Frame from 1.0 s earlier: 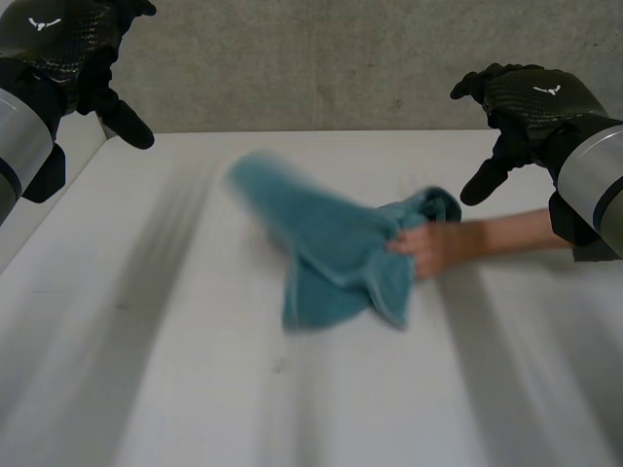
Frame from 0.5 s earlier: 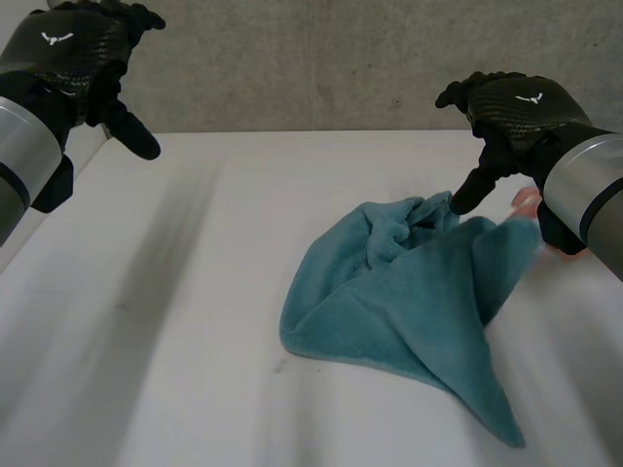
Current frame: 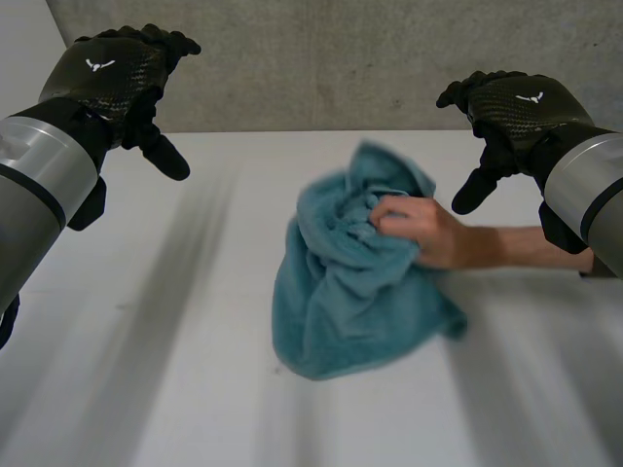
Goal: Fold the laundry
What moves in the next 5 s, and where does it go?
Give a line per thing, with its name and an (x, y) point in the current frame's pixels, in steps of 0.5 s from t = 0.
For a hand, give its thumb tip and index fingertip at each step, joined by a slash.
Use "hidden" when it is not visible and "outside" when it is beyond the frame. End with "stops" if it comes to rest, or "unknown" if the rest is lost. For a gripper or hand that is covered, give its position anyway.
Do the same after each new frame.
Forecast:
teal towel: (357, 270) (350, 345) (341, 316) (332, 286) (323, 257) (323, 302) (325, 306) (327, 311) (358, 266) (357, 213) (335, 155)
left robot hand: (184, 174)/(199, 50) (188, 182)/(204, 62) (202, 202)/(216, 106) (216, 222)/(228, 150) (230, 241)/(240, 195) (239, 322)/(258, 239) (189, 308)/(209, 227) (138, 294)/(160, 214) (229, 291)/(240, 206) (246, 244)/(252, 168) (214, 169)/(218, 112)
right robot hand: (458, 208)/(439, 105) (441, 217)/(418, 114) (429, 220)/(408, 139) (416, 223)/(398, 165) (404, 226)/(388, 191) (447, 277)/(423, 206) (360, 288)/(338, 231) (273, 300)/(252, 255) (307, 179)/(278, 128) (353, 118)/(325, 68) (405, 95)/(387, 53)
human hand: (380, 226)/(371, 216) (516, 376)/(524, 334) outside outside outside outside outside outside outside outside outside

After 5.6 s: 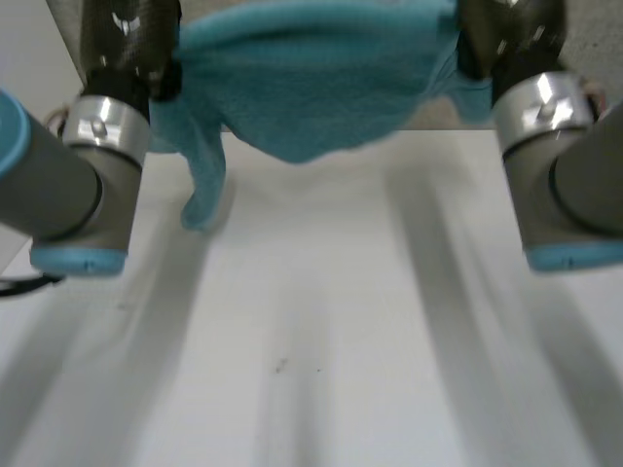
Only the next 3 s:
teal towel: (310, 86) (295, 280) (297, 297) stops
left robot hand: (175, 78)/(177, 44) (195, 329)/(214, 274) (152, 347)/(179, 263) (92, 317)/(118, 257) (101, 301)/(121, 255) (109, 284)/(123, 253) (116, 271)/(125, 252)
right robot hand: (467, 68)/(461, 34) (442, 326)/(419, 281) (472, 313)/(458, 245) (469, 314)/(454, 249) (442, 299)/(417, 243) (416, 283)/(380, 236) (394, 270)/(350, 232)

